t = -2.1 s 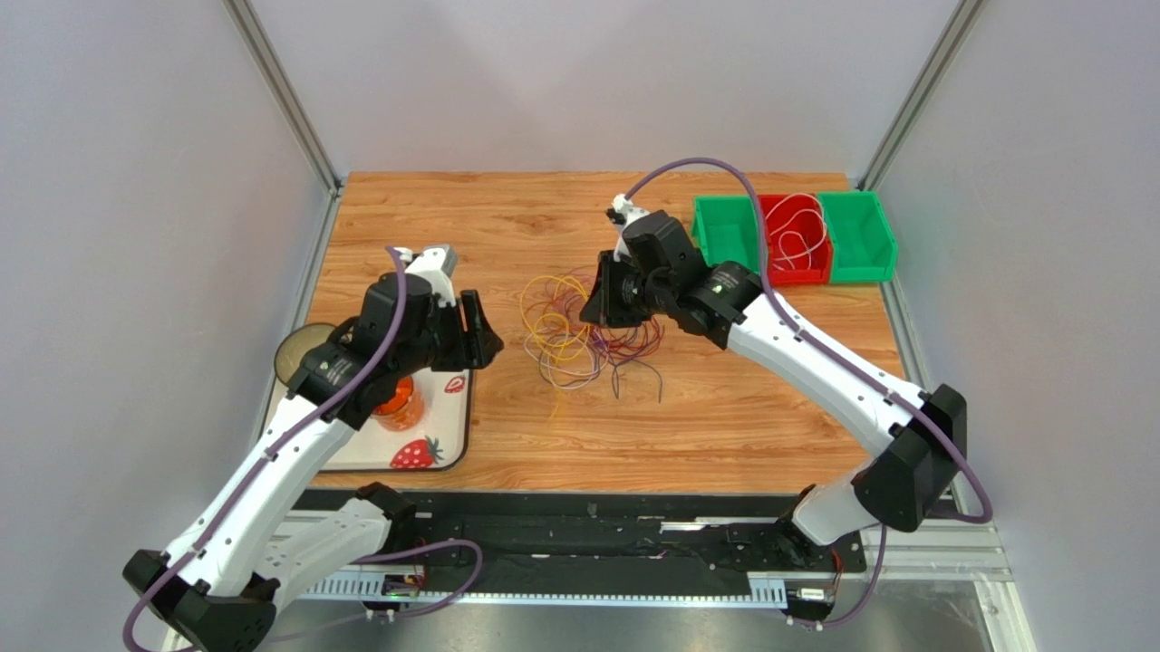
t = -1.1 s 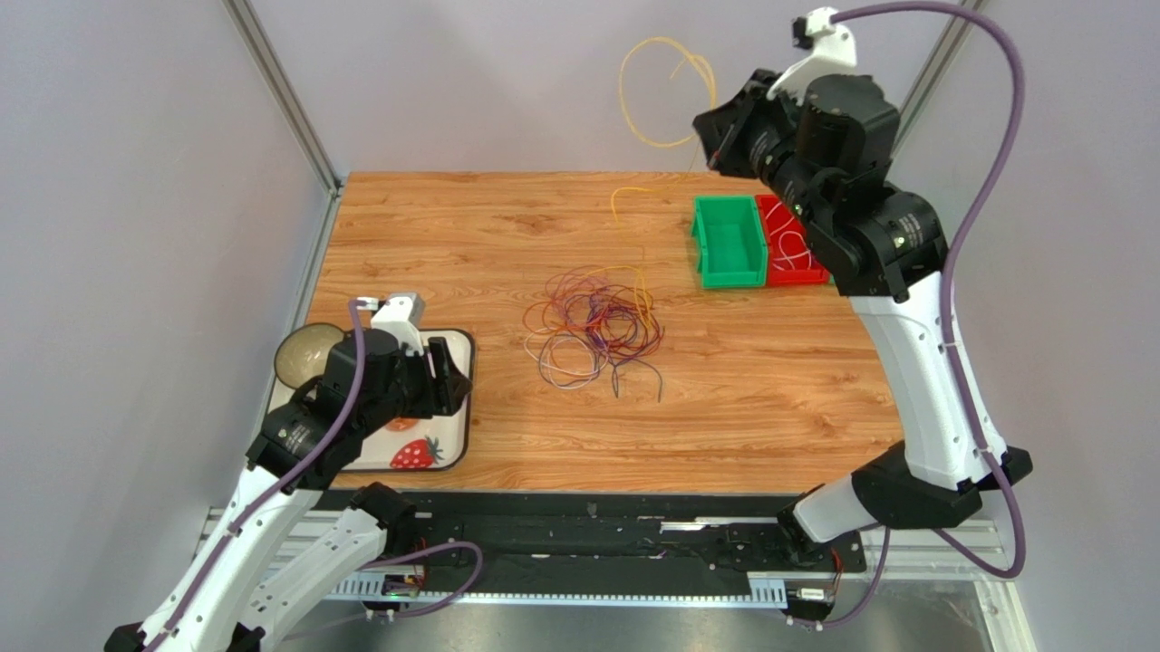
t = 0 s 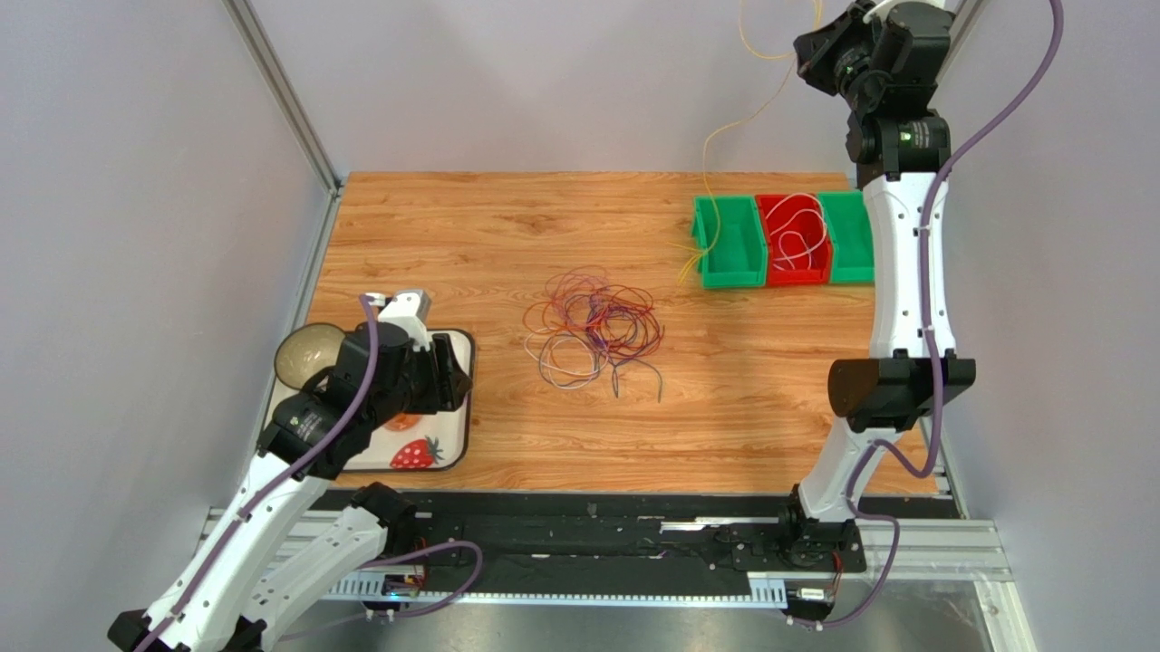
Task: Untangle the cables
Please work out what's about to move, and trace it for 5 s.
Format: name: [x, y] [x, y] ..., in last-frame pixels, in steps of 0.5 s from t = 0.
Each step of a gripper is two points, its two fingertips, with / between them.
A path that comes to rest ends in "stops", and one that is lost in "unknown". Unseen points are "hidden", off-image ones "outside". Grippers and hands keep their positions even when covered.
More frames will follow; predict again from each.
yellow cable: [752, 100] [754, 87] [760, 107] [759, 148] [749, 203] [736, 224] [739, 231] [733, 240] stops
robot's right gripper: [806, 41]/[806, 41] outside [809, 61]/[809, 61] [789, 112]/[789, 112] [809, 194]/[809, 194] [776, 213]/[776, 213] [791, 227]/[791, 227] [752, 227]/[752, 227] [757, 238]/[757, 238] [742, 241]/[751, 244] [751, 205]/[774, 213]

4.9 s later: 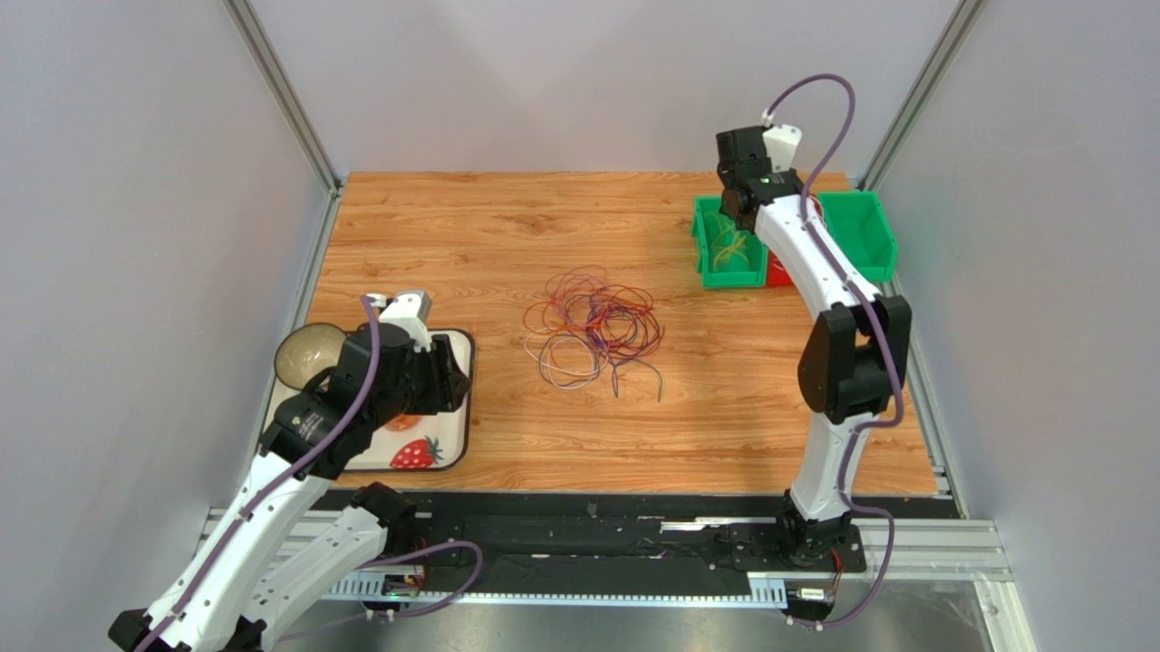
yellow cable: [730, 243] [729, 241] [729, 241] [729, 241] [726, 239] [713, 238] [698, 244] stops
green bin: [730, 241] [730, 241] [730, 241] [730, 241] [727, 239] [715, 240] [700, 247] stops
red bin: [794, 239] [794, 239] [794, 239] [794, 239] [793, 241] [780, 243] [765, 244] stops
green bin: [857, 237] [857, 237] [857, 237] [857, 237] [856, 243] [845, 246] [829, 241] stops
white cable: [796, 232] [796, 232] [796, 232] [796, 232] [794, 236] [782, 237] [767, 237] stops
robot's left gripper: [443, 383]/[469, 383] [443, 383]/[469, 382] [444, 383]/[469, 383] [444, 382]/[470, 382] [445, 382]/[470, 382] [445, 382]/[470, 382] [445, 382]/[470, 382] [448, 381]/[477, 381] [492, 371]/[530, 367] [528, 322]/[558, 320] [547, 330]/[575, 323]
robot's right gripper: [747, 210]/[768, 217] [786, 258]/[794, 262] [769, 234]/[788, 244] [757, 234]/[776, 239] [755, 238]/[766, 240] [739, 240]/[749, 241] [724, 243]/[739, 244] [723, 206]/[750, 210] [680, 276]/[706, 283] [656, 351]/[682, 356] [649, 366]/[674, 370]

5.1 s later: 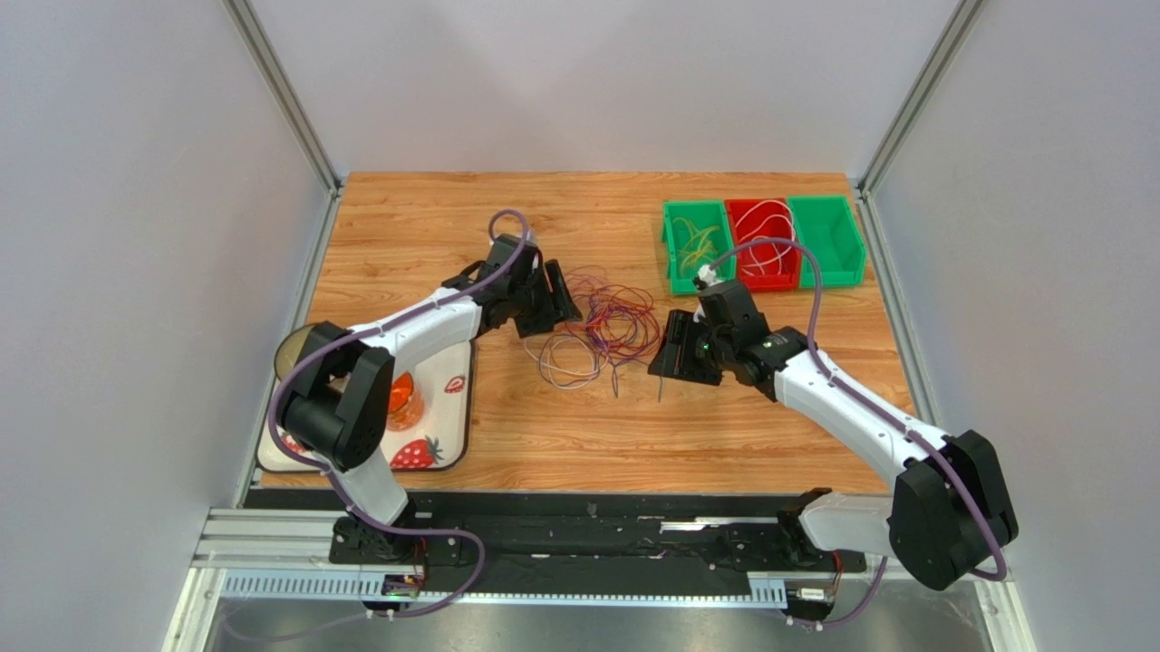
orange cable: [587, 319] [587, 319] [587, 319] [587, 319] [590, 314] [592, 296] [593, 254] [614, 196] [624, 151] [638, 143] [662, 219]
robot's left gripper: [553, 327]/[580, 317] [559, 335]/[578, 310] [563, 337]/[578, 312] [565, 335]/[575, 319] [571, 320]/[571, 320] [562, 260]/[562, 260] [578, 191]/[578, 191] [599, 121]/[599, 121] [599, 25]/[599, 25] [606, 59]/[606, 59] [634, 161]/[634, 161]
robot's right gripper: [650, 370]/[674, 375] [651, 382]/[674, 386] [648, 386]/[671, 390] [647, 388]/[670, 392] [647, 390]/[669, 394] [648, 390]/[669, 394] [657, 304]/[682, 305] [685, 283]/[715, 282] [689, 297]/[720, 296] [653, 285]/[684, 276] [709, 304]/[747, 308]

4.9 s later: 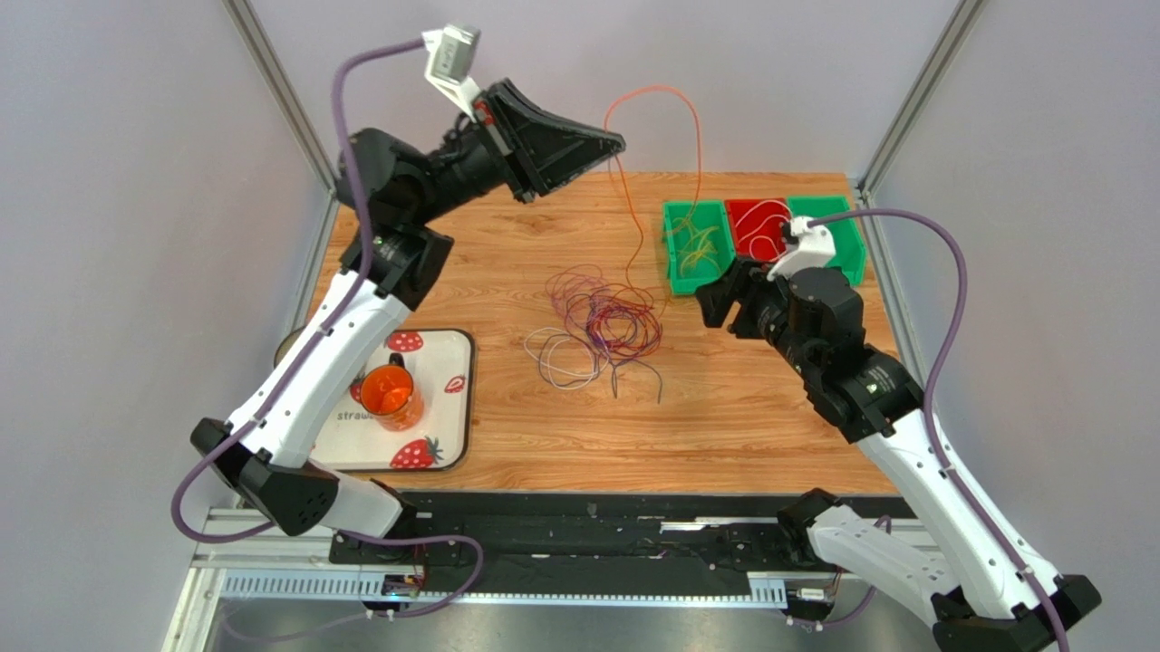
orange cable: [654, 199] [704, 278] [777, 267] [799, 295] [781, 323] [750, 371] [749, 393] stops
robot's left gripper: [621, 138]/[621, 138] [712, 262]/[712, 262] [783, 233]/[783, 233] [795, 255]/[795, 255] [798, 261]/[798, 261] [753, 343]/[753, 343] [755, 372]/[756, 372] [710, 382]/[740, 385] [631, 356]/[663, 358] [608, 379]/[639, 383] [603, 383]/[633, 386]
robot's right gripper: [698, 291]/[734, 293] [749, 338]/[788, 352] [796, 330]/[835, 350] [820, 331]/[858, 354] [826, 333]/[863, 356] [819, 338]/[855, 361] [785, 365]/[823, 392] [785, 381]/[827, 417] [780, 384]/[823, 416] [787, 374]/[823, 395] [764, 384]/[796, 399]

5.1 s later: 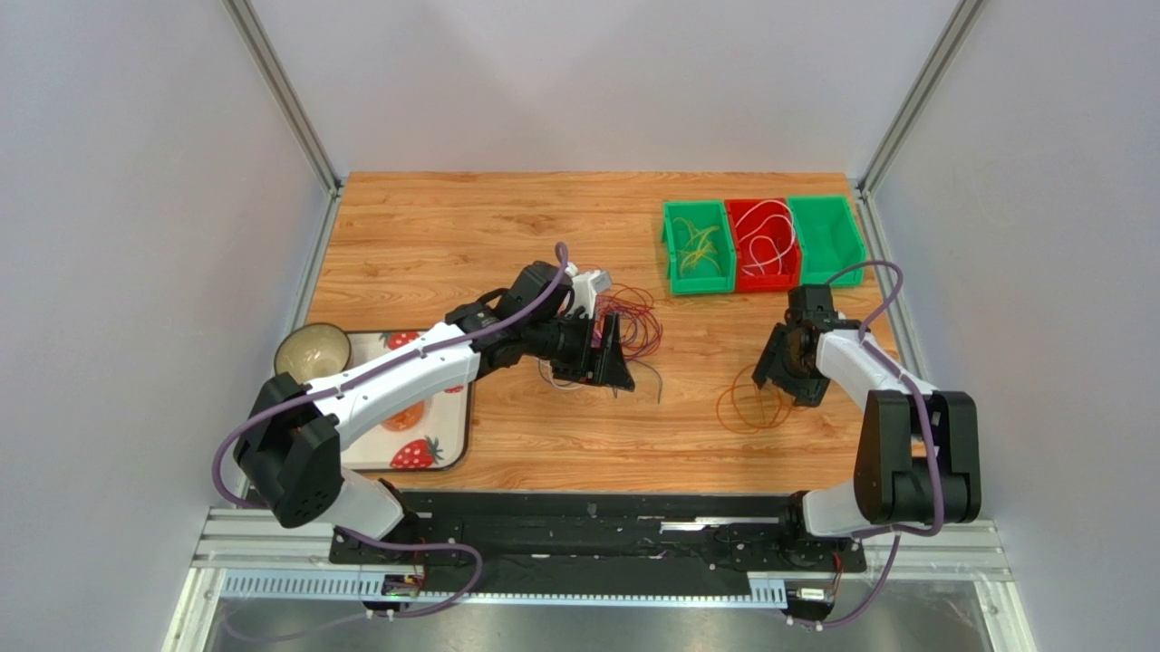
orange cable: [754, 400] [731, 391] [707, 381] [707, 382] [709, 382] [710, 380] [705, 373] [720, 363] [731, 356] stops
robot's left gripper: [603, 383]/[633, 386] [603, 383]/[632, 386] [600, 382]/[629, 386] [599, 383]/[628, 386] [595, 389]/[624, 392] [594, 390]/[623, 393] [578, 393]/[609, 399] [498, 378]/[534, 390] [471, 395]/[507, 406] stops
robot's right gripper: [762, 386]/[793, 401] [725, 372]/[750, 387] [721, 351]/[748, 363] [710, 375]/[740, 377] [704, 366]/[733, 364] [710, 363]/[723, 363] [714, 363]/[714, 363] [726, 327]/[726, 327] [741, 268]/[741, 268] [725, 327]/[777, 343] [710, 339]/[759, 356]

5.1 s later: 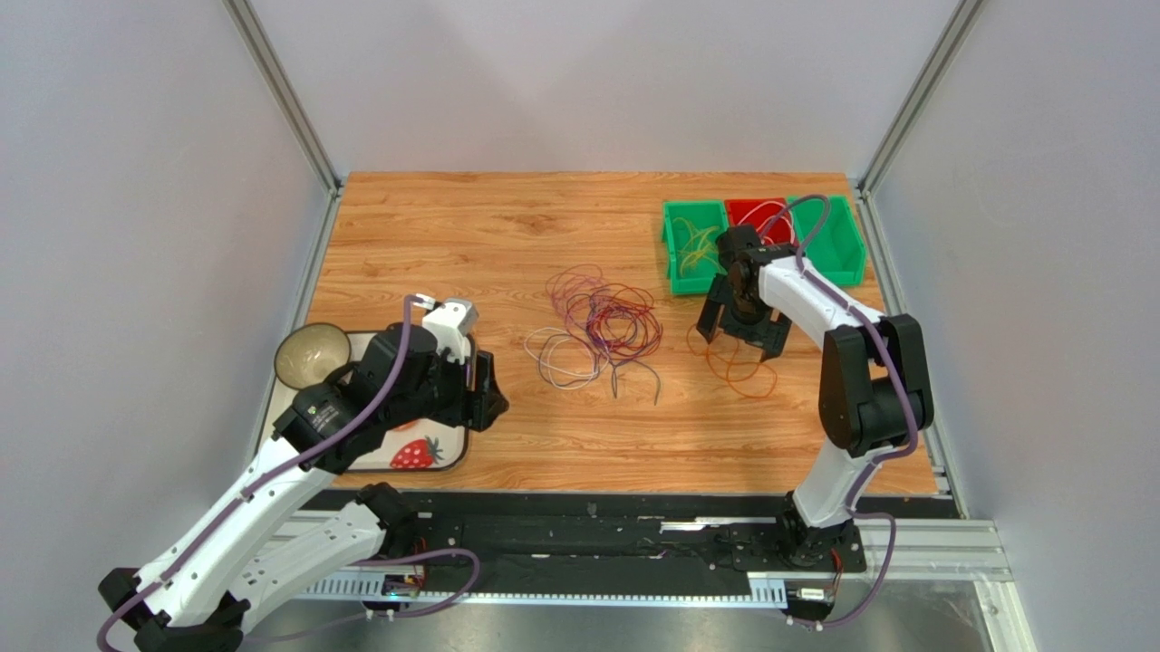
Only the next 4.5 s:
orange cable: [732, 357] [737, 358] [739, 358] [737, 355] [754, 352] [758, 335] [736, 234] [717, 147] [710, 122] [722, 113]
robot's right gripper: [714, 342]/[763, 358] [737, 369]/[784, 388] [736, 364]/[778, 381] [747, 365]/[747, 365] [738, 350]/[738, 350] [741, 299]/[741, 299] [748, 201]/[748, 201] [738, 115]/[738, 115] [731, 94]/[731, 94] [745, 95]/[745, 95]

